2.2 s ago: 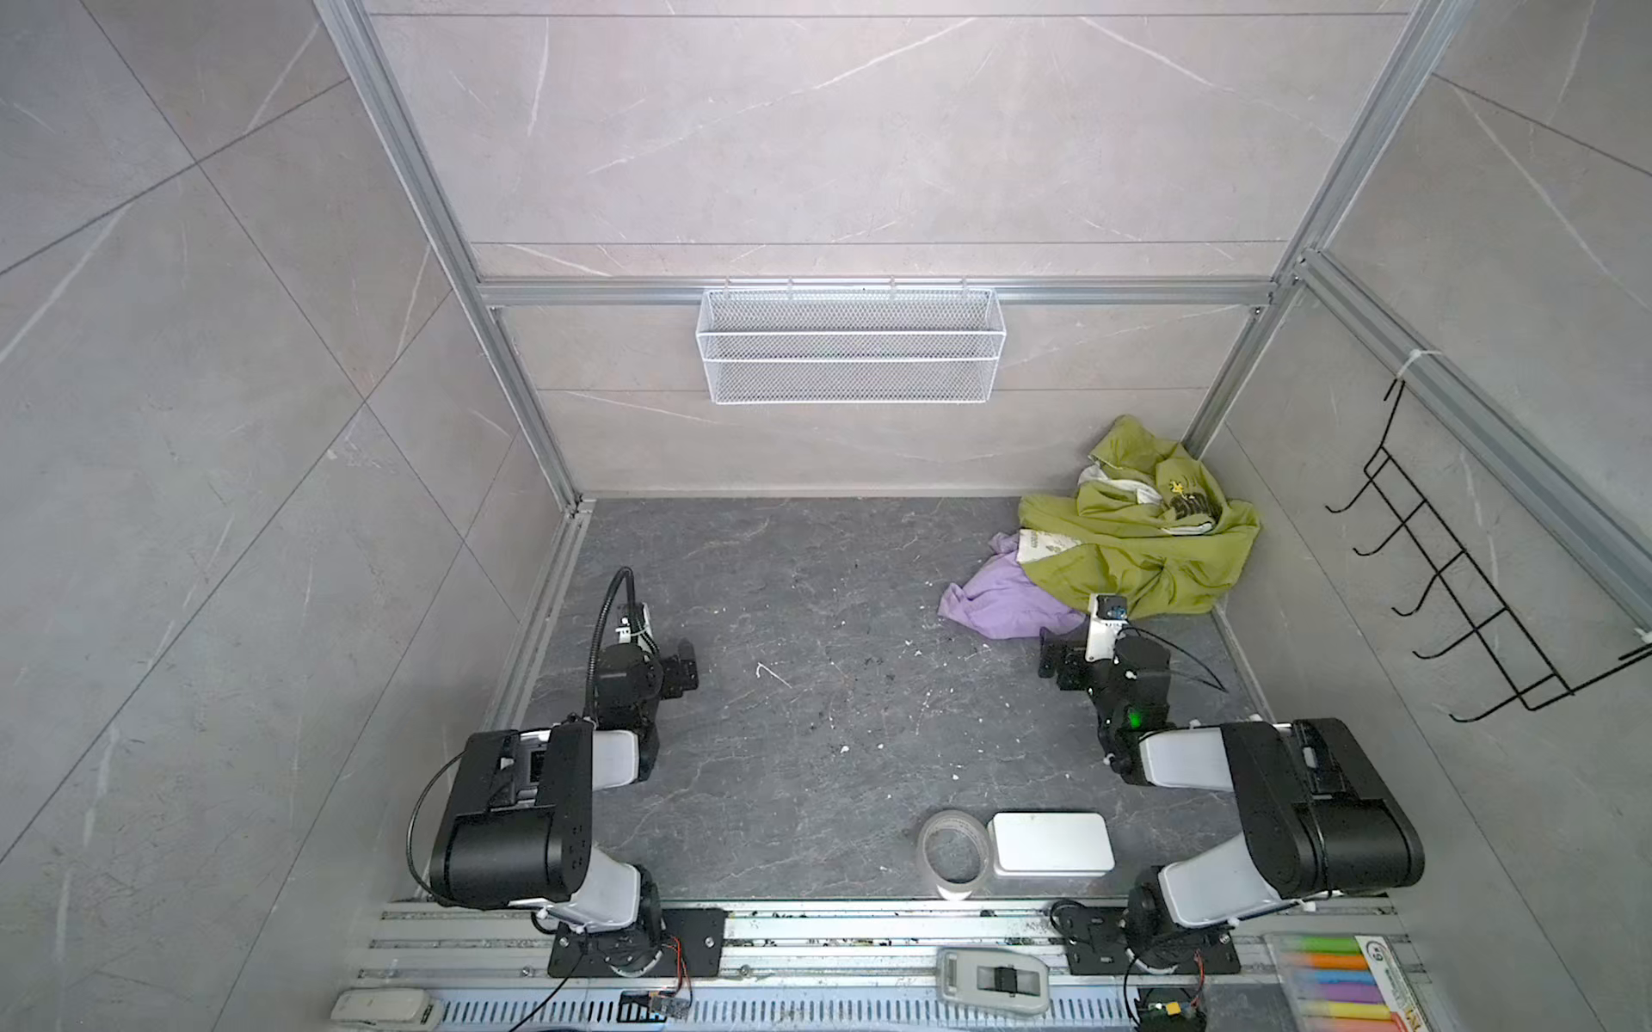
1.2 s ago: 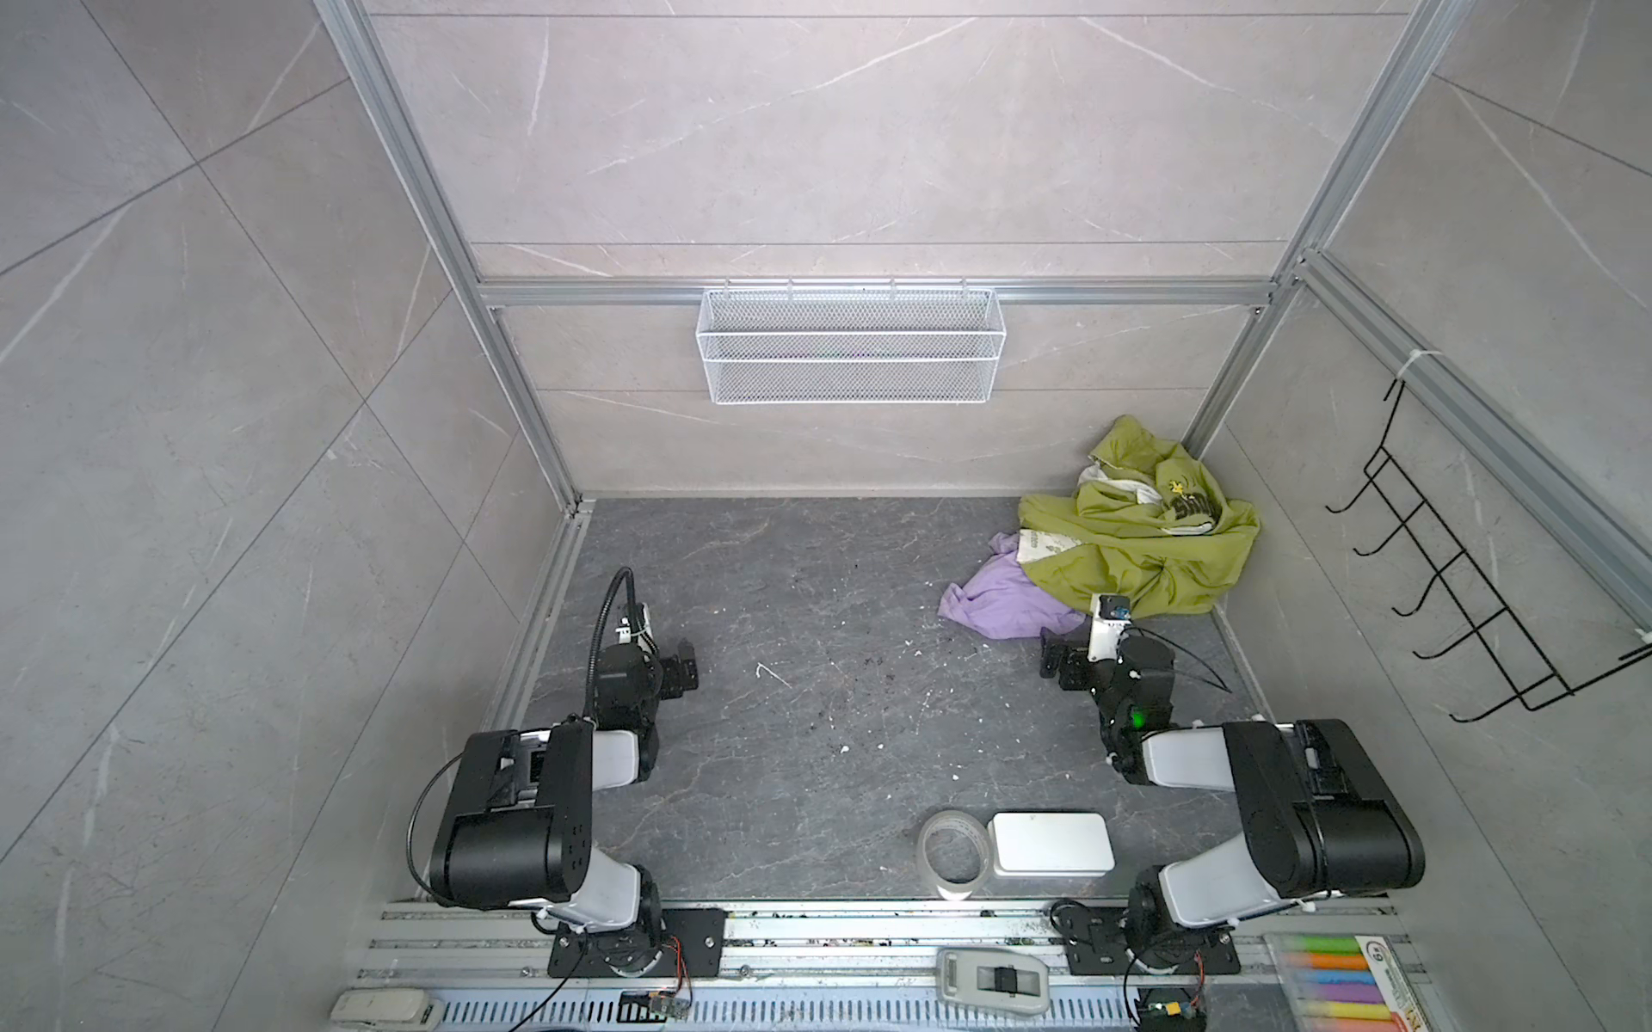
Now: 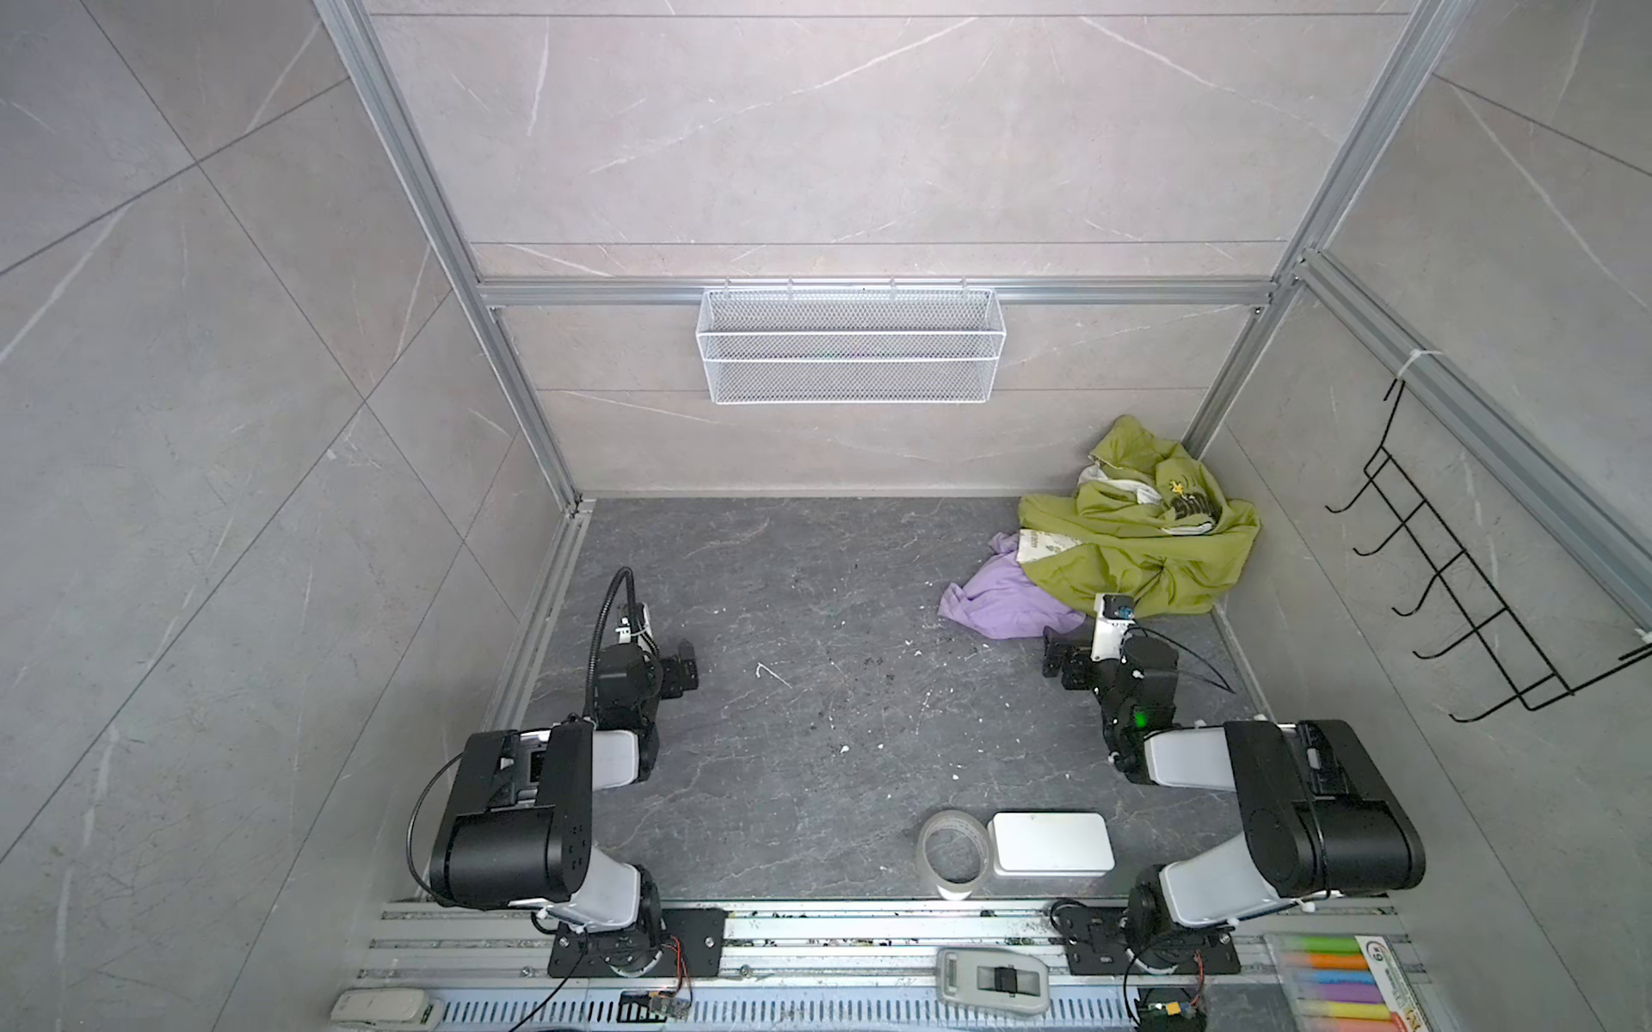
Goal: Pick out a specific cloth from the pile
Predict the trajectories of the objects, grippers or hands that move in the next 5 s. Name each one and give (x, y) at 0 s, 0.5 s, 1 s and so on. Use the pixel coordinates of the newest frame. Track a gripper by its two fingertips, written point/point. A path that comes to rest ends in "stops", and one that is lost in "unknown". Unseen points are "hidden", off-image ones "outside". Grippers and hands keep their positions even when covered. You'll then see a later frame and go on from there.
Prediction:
left gripper: (614, 642)/(687, 642) (614, 642)/(687, 642) (661, 618)/(730, 622) (735, 582)/(797, 594) (818, 552)/(870, 574) (888, 543)/(929, 570) (922, 552)/(960, 580) (934, 561)/(970, 587) (957, 570)/(987, 592) (972, 597)/(980, 607) (973, 601)/(978, 609)
right gripper: (1048, 627)/(1118, 627) (1048, 627)/(1118, 627) (1040, 608)/(1108, 605) (1027, 584)/(1093, 575) (1016, 574)/(1078, 561) (1016, 556)/(1077, 543) (1020, 551)/(1080, 539) stops

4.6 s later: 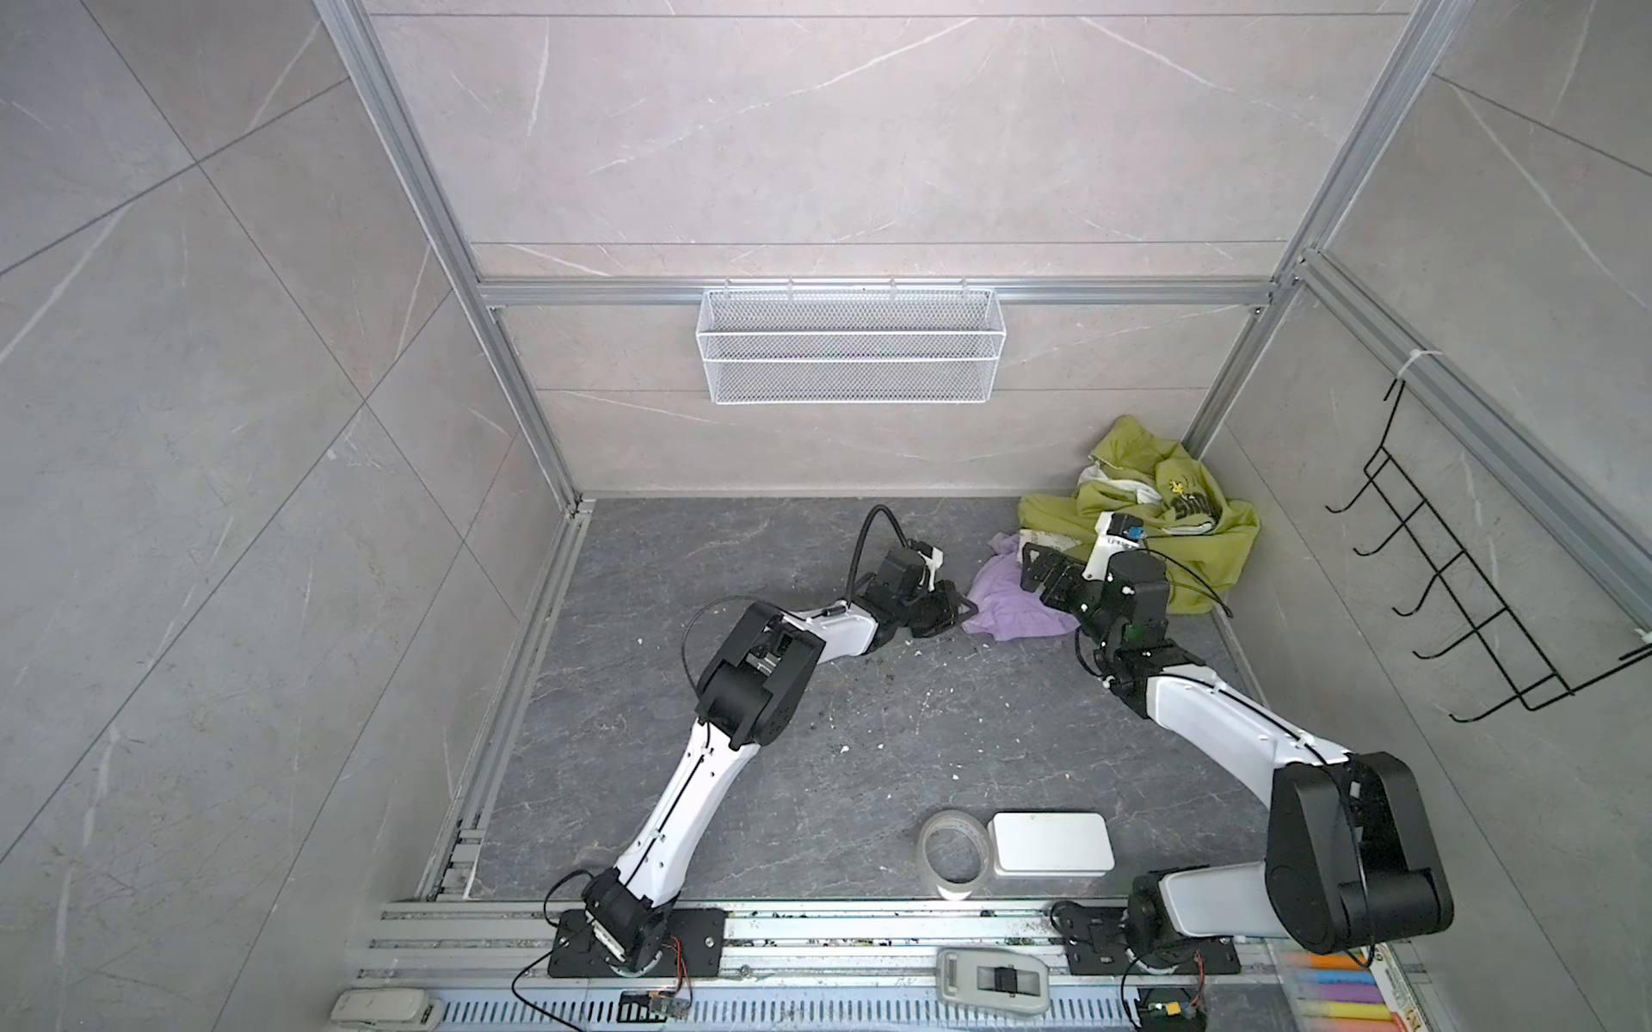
purple cloth: (1022, 591) (1022, 591) (1025, 589) (1027, 587) (1025, 584) (1023, 581) (1014, 583) (1004, 584) (998, 585) stops
left gripper: (973, 601)/(978, 609) (973, 601)/(978, 609) (977, 592)/(982, 598) (984, 575)/(990, 580) (991, 559)/(996, 564) (997, 543)/(1003, 548) (1005, 521)/(1010, 526) (1006, 507)/(1011, 512) (1005, 494)/(1010, 499) stops

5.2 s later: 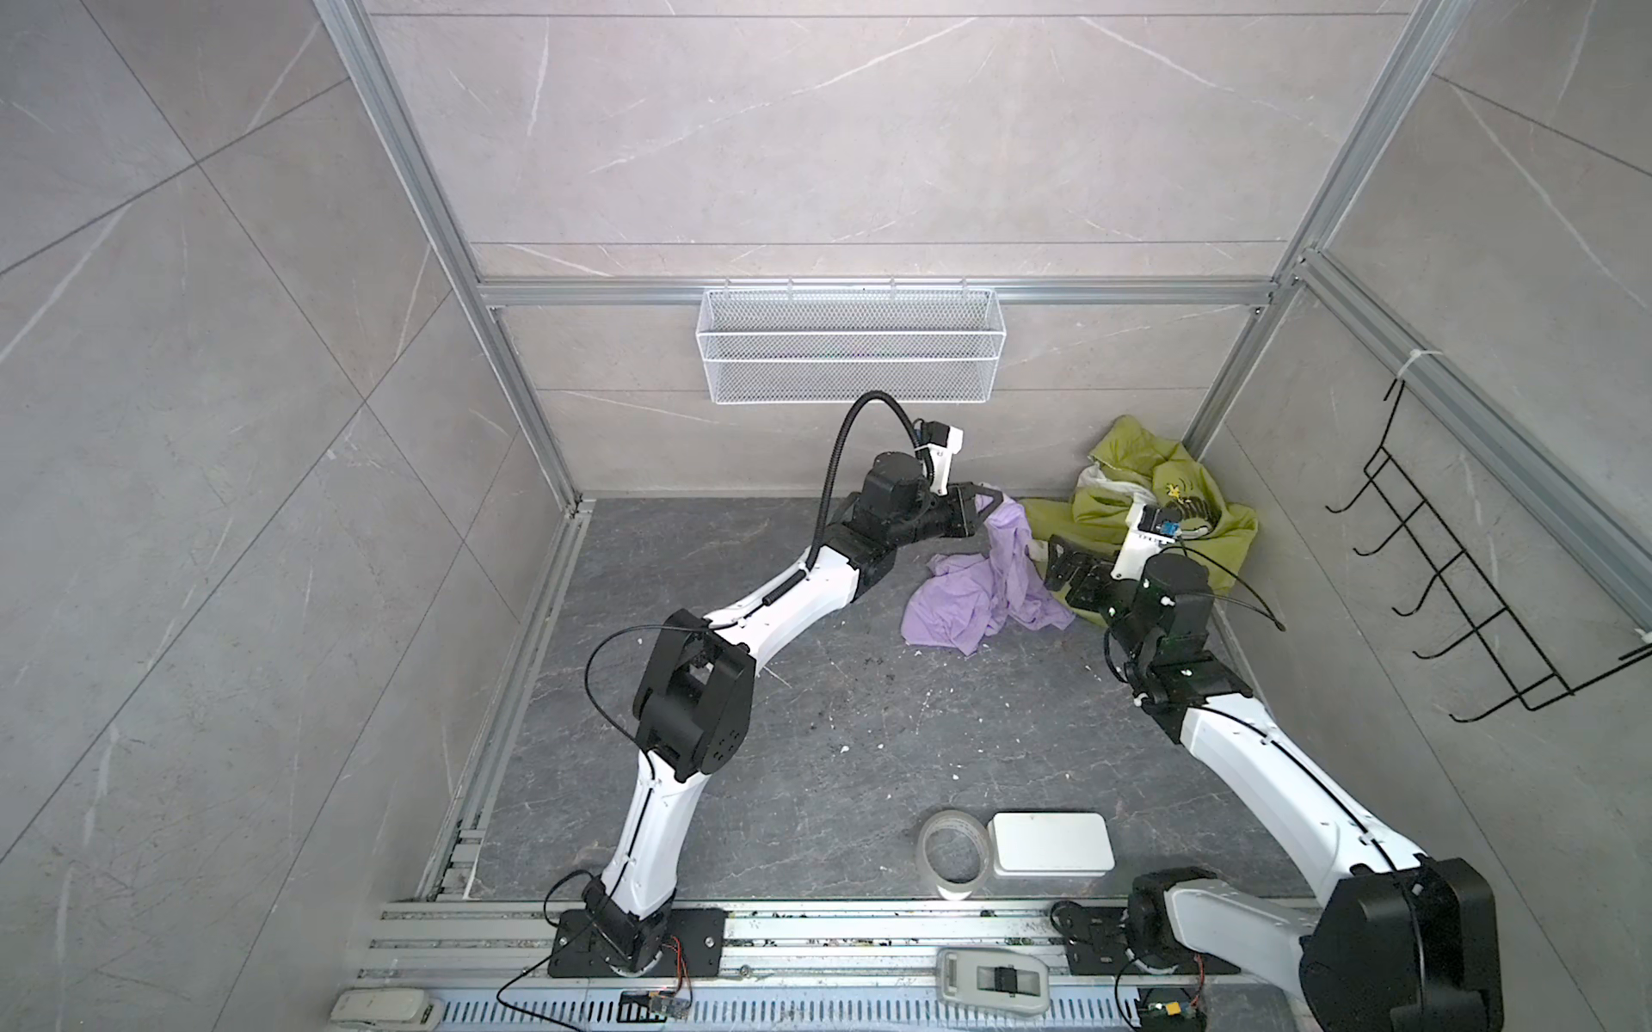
purple cloth: (989, 586) (989, 586) (986, 586) (980, 583) (974, 583) (963, 580) (944, 574) (938, 577) (933, 582) stops
left gripper: (999, 490)/(1004, 495) (999, 488)/(1004, 493) (999, 482)/(1004, 488) (996, 475)/(1001, 480) (995, 461)/(1000, 466) (986, 453)/(991, 458) (964, 442)/(969, 447) (941, 441)/(947, 446) stops
right gripper: (1051, 537)/(1110, 526) (1045, 550)/(1105, 539) (1045, 550)/(1105, 539) (1039, 547)/(1099, 537) (1030, 548)/(1090, 537) (1014, 554)/(1073, 542) (992, 565)/(1045, 546) (970, 582)/(1015, 555) (959, 588)/(997, 559) (947, 599)/(981, 568) (945, 593)/(962, 574)

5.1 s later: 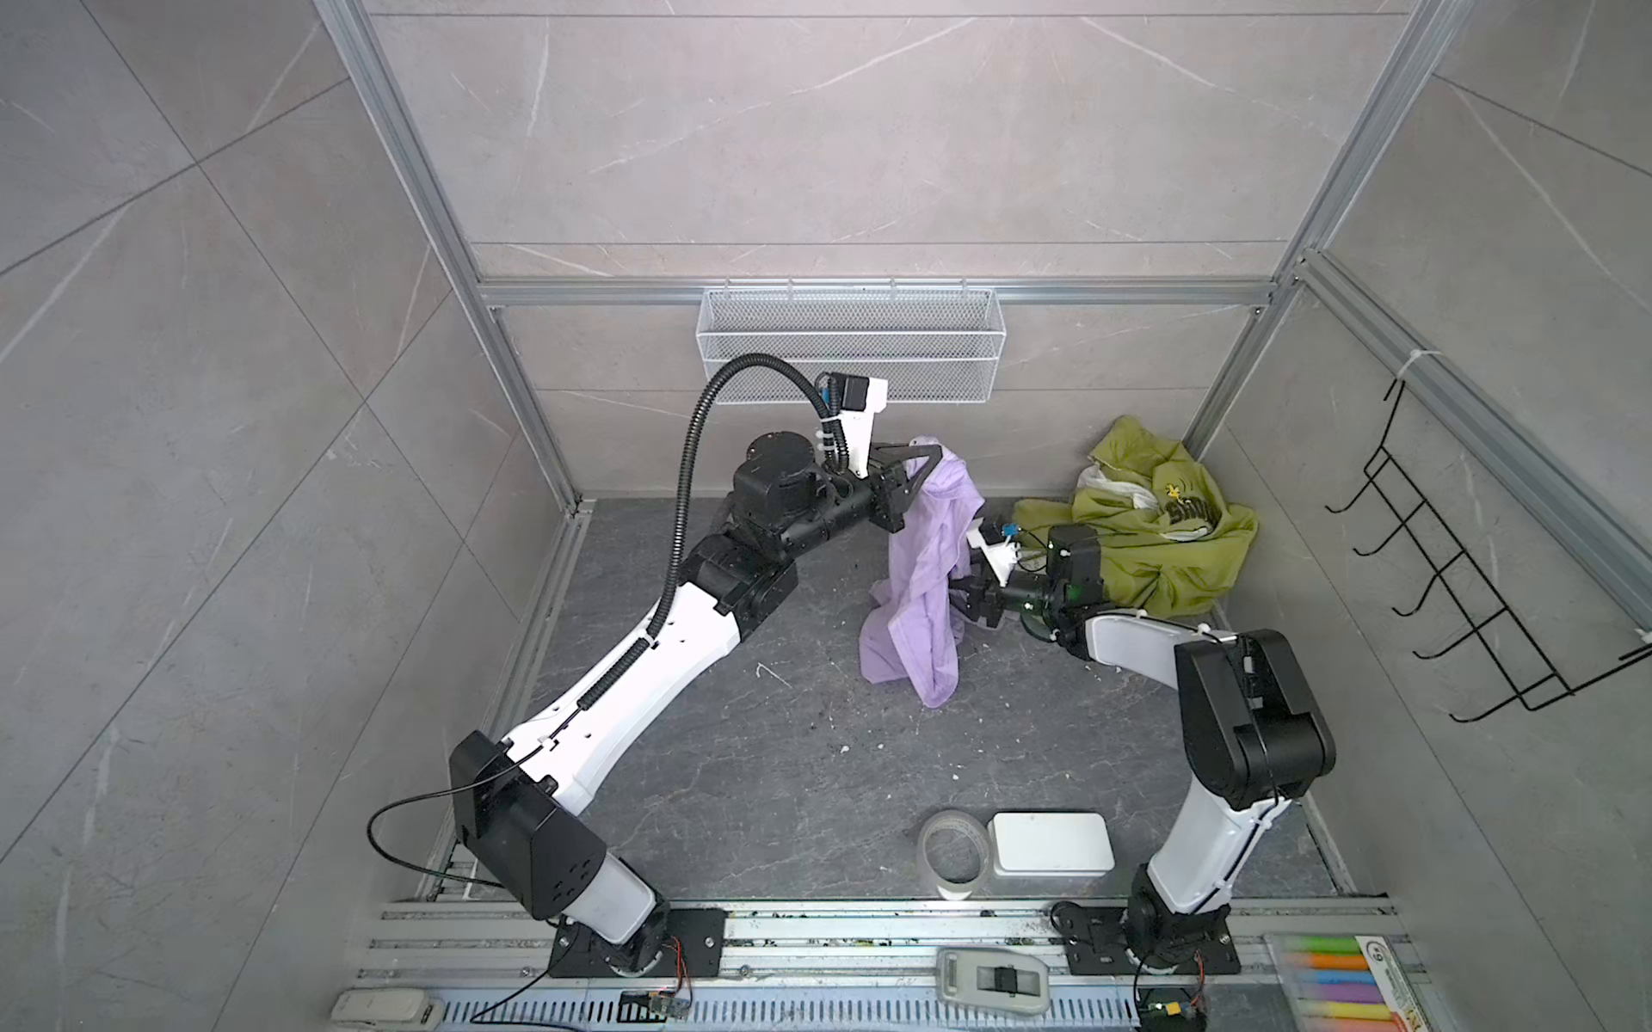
purple cloth: (924, 583) (927, 578) (929, 560) (931, 531) (922, 518) (895, 535) (854, 565) (810, 559) (762, 595) (779, 639) (797, 658)
left gripper: (939, 446)/(945, 451) (937, 444)/(942, 449) (909, 444)/(914, 449) (894, 440)/(899, 445) (882, 449)/(887, 455) (860, 454)/(865, 459) (820, 473)/(825, 478) (776, 521)/(782, 526) (745, 553)/(751, 558) (755, 605)/(760, 610) (759, 646)/(767, 651)
right gripper: (945, 591)/(958, 575) (955, 570)/(960, 565) (960, 503)/(965, 498) (958, 470)/(963, 465) (944, 456)/(949, 451) (907, 469)/(912, 463) (849, 483)/(854, 478) (795, 480)/(800, 475) (751, 512)/(756, 507) (760, 569)/(766, 564) (803, 612)/(808, 607)

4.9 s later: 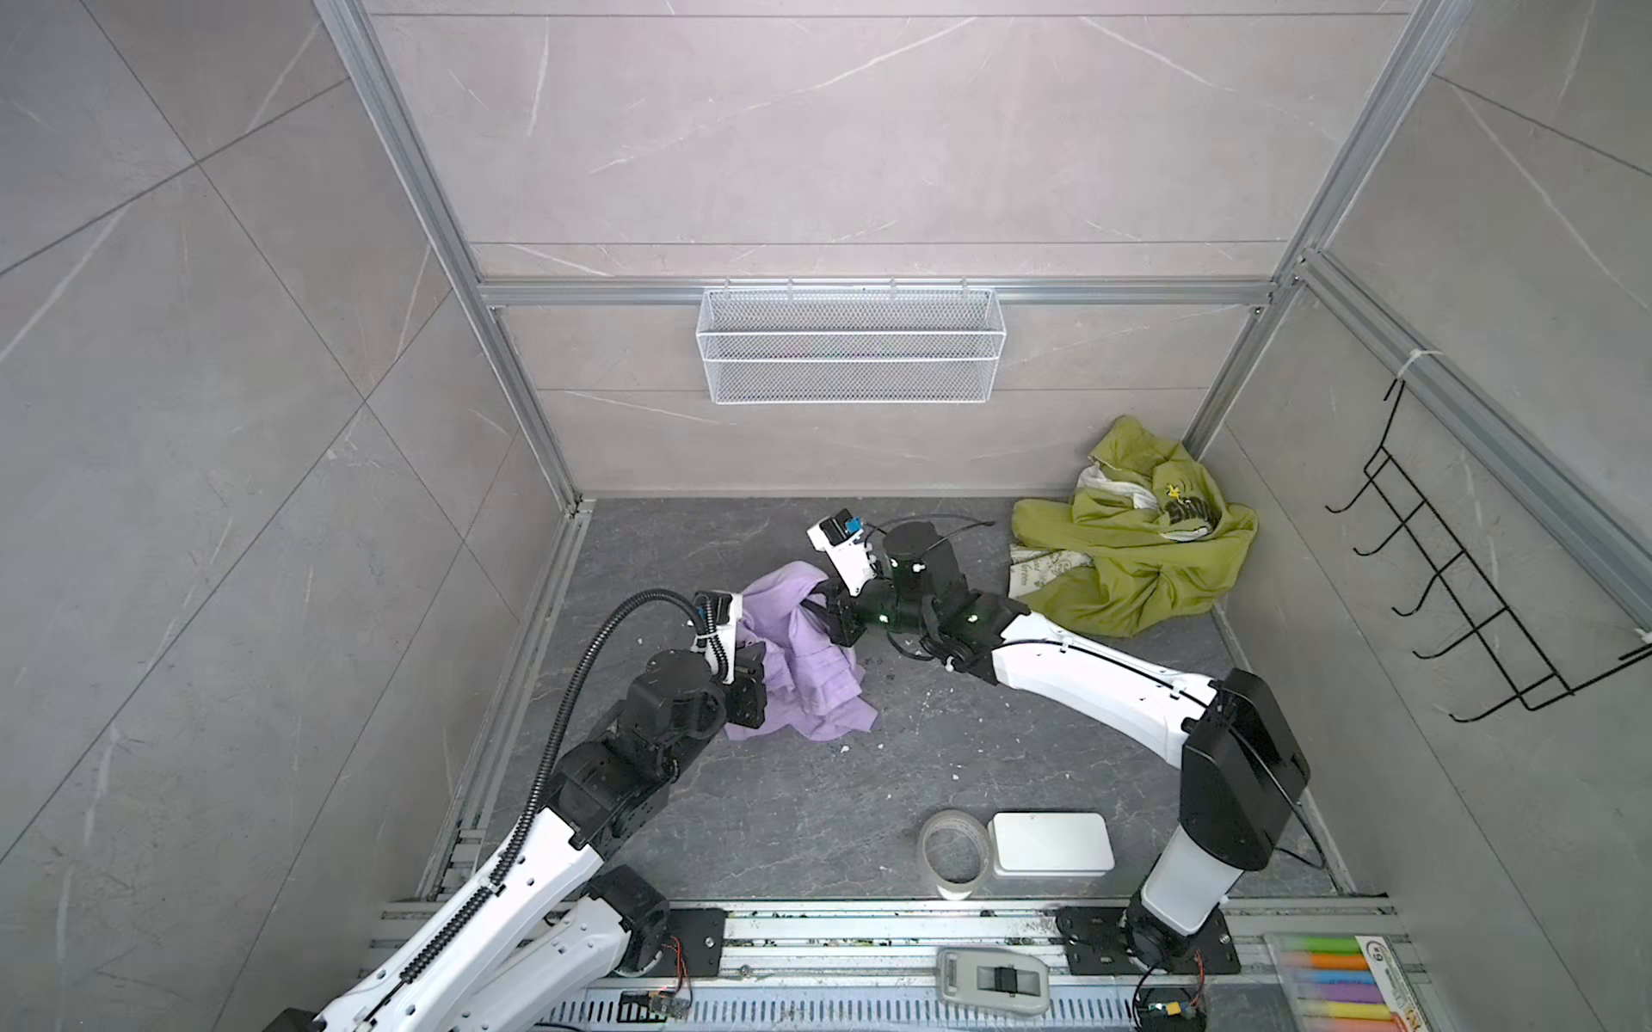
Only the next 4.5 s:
purple cloth: (795, 655) (805, 668) (806, 680) stops
left gripper: (759, 640)/(767, 645) (759, 668)/(767, 673) (746, 679)/(769, 688) (733, 686)/(769, 702) (709, 668)/(773, 683) (649, 657)/(725, 665) (617, 653)/(692, 657) (612, 643)/(685, 644) stops
right gripper: (798, 606)/(803, 601) (823, 637)/(829, 632) (828, 655)/(840, 642) (834, 676)/(852, 655) (860, 649)/(913, 625) (956, 646)/(1024, 632) (1021, 640)/(1091, 637) (1048, 630)/(1117, 630) stops

